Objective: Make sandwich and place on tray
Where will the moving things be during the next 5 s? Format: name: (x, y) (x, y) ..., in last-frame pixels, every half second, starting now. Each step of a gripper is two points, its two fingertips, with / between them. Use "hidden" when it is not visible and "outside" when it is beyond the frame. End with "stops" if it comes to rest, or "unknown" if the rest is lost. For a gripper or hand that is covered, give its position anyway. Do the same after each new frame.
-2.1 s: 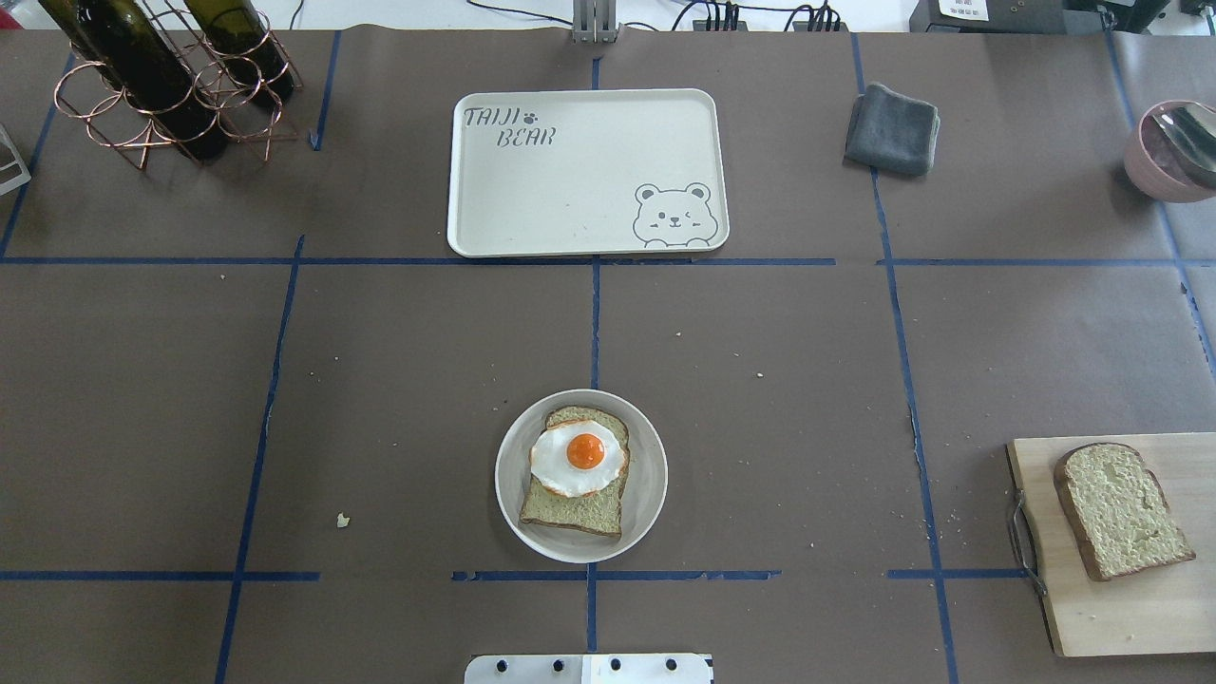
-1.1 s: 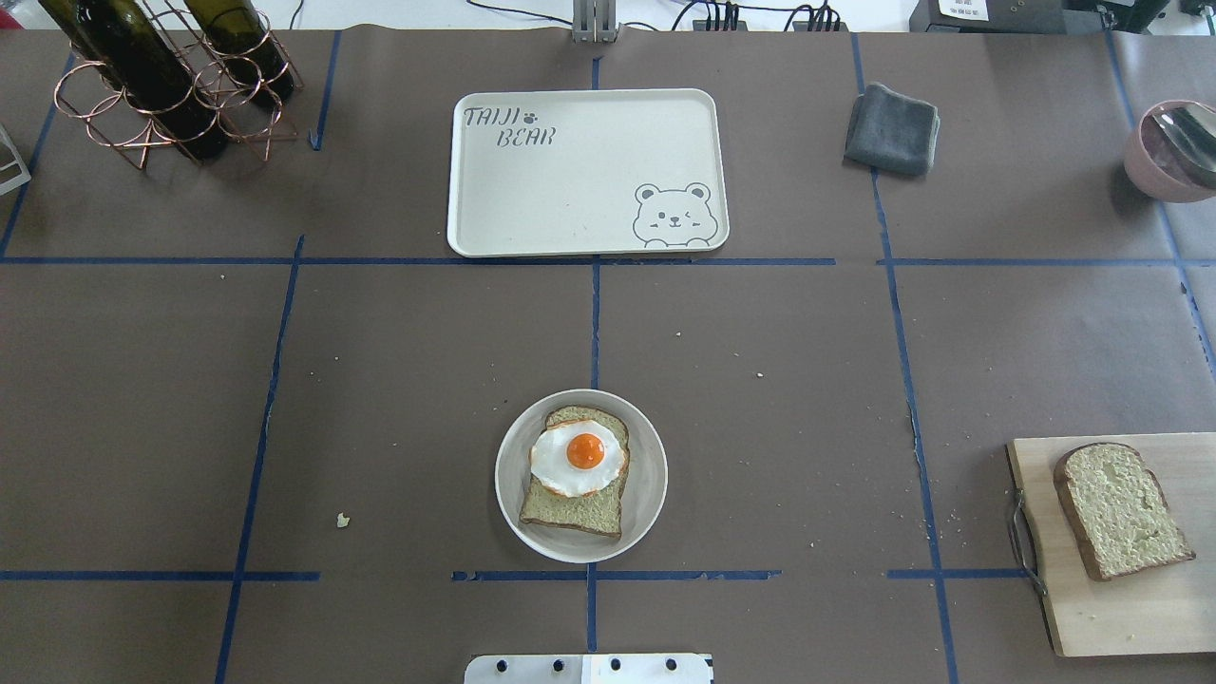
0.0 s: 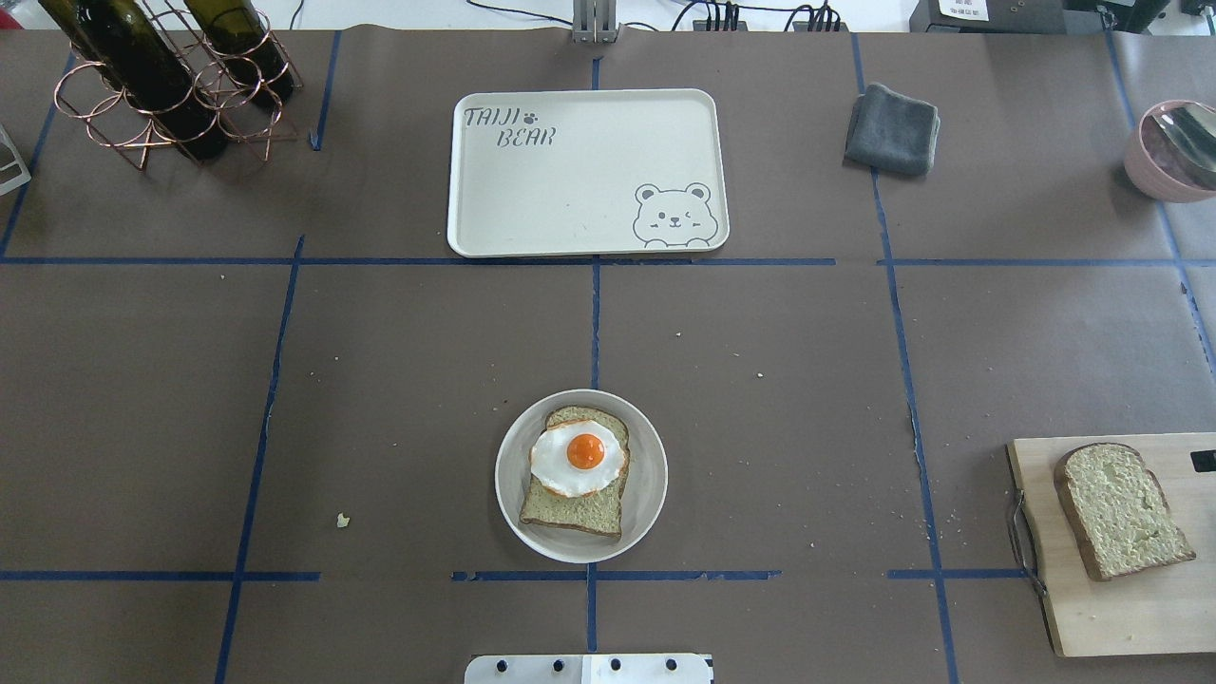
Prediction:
bread slice: (1121, 511) (1121, 511) (1121, 511) (1121, 511) (1121, 511) (1118, 508) (1116, 505) (1055, 464) (956, 399) (856, 334) (707, 332)
robot's right gripper: (1183, 464)/outside (1143, 488)/(1181, 480) (1132, 511)/(1167, 503) (1130, 520)/(1159, 512) (1139, 523)/(1150, 520) (1141, 520)/(1147, 518) (1146, 518)/(1149, 517) (1128, 487)/(1130, 486) (1039, 406)/(1041, 406) (904, 339)/(907, 340) (738, 352)/(741, 353)

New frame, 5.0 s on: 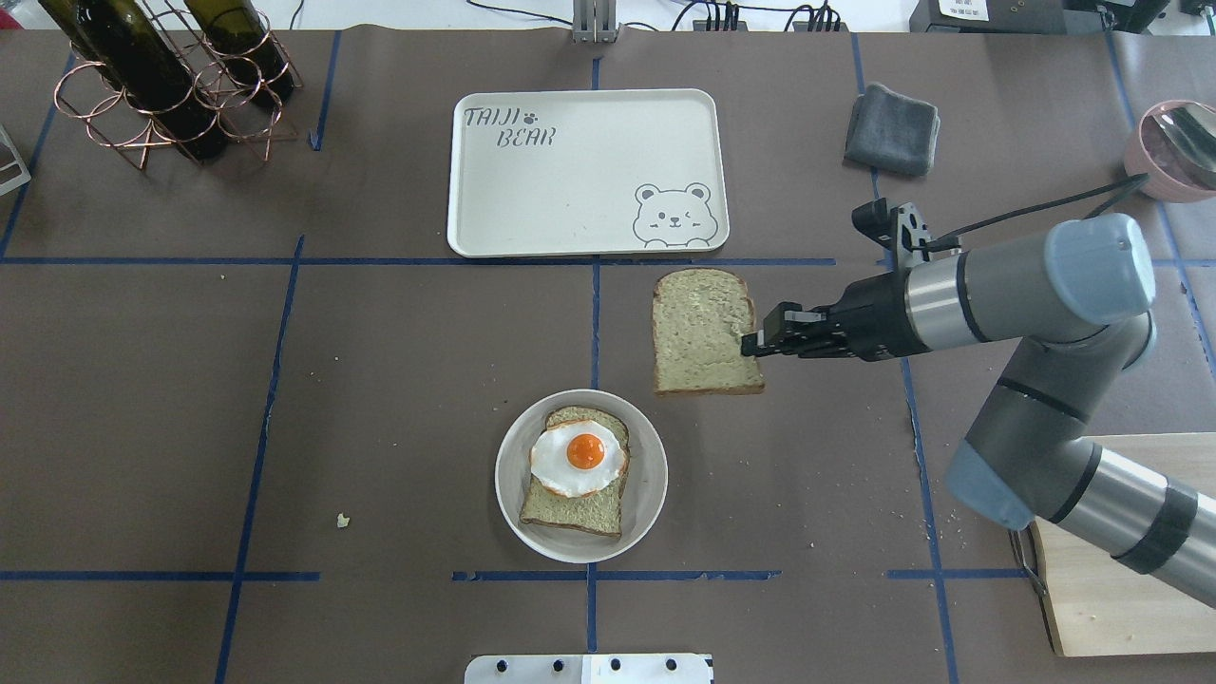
bread slice: (707, 332) (603, 421) (574, 463) stops
robot's left gripper: outside outside outside outside outside outside outside outside (238, 274)/(296, 287) (415, 377)/(480, 376) (458, 420)/(504, 420)
robot's right gripper: (738, 352)/(741, 353) (634, 439)/(638, 440) (604, 492)/(608, 492) (605, 484)/(609, 485) (613, 442)/(661, 451) (707, 340)/(779, 348) (930, 261)/(1000, 248) outside outside outside outside

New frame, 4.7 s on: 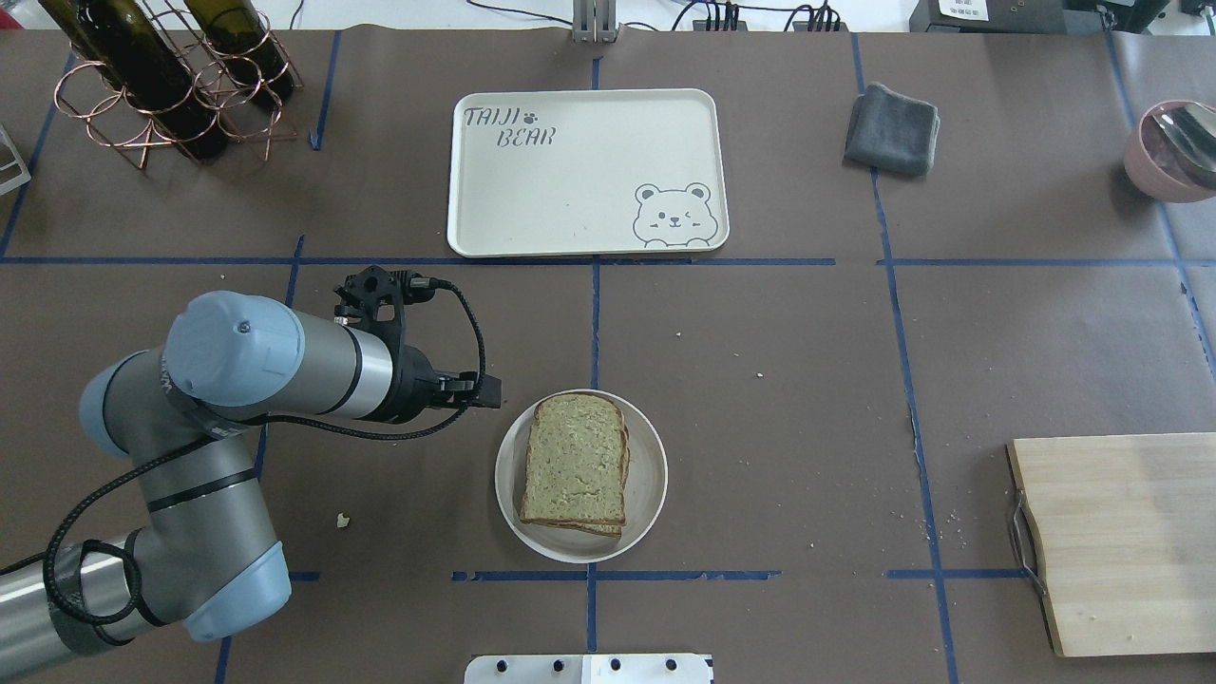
bread slice: (574, 460) (574, 460) (574, 460) (575, 456) (579, 439) (574, 390) (567, 257) (583, 152) (591, 130) (592, 143) (595, 148)
round white plate: (581, 475) (581, 475) (581, 475) (582, 471) (585, 455) (578, 406) (564, 275) (578, 168) (587, 144) (589, 155) (591, 160)
bread slice: (576, 473) (576, 473) (576, 473) (577, 469) (580, 453) (575, 404) (563, 273) (578, 167) (586, 144) (588, 155) (591, 160)
robot's left gripper: (443, 399)/(499, 399) (471, 434)/(504, 435) (486, 456)/(508, 456) (498, 465)/(510, 465) (513, 464)/(515, 464) (496, 408)/(498, 407) (477, 274)/(480, 274) (500, 162)/(503, 161) (513, 144)/(515, 143) (519, 164)/(524, 162) (501, 152)/(544, 143)

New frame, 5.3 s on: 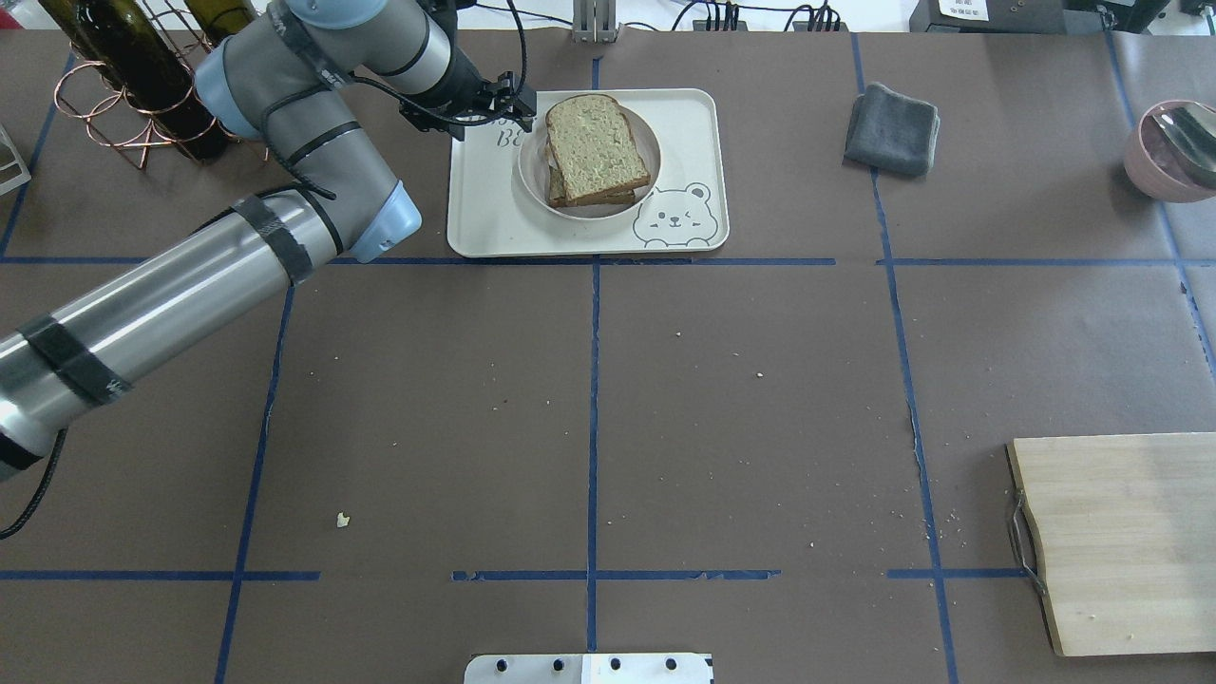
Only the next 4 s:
robot's left gripper: (464, 136)/(525, 128) (318, 148)/(387, 156) outside/(62, 162) outside outside stops

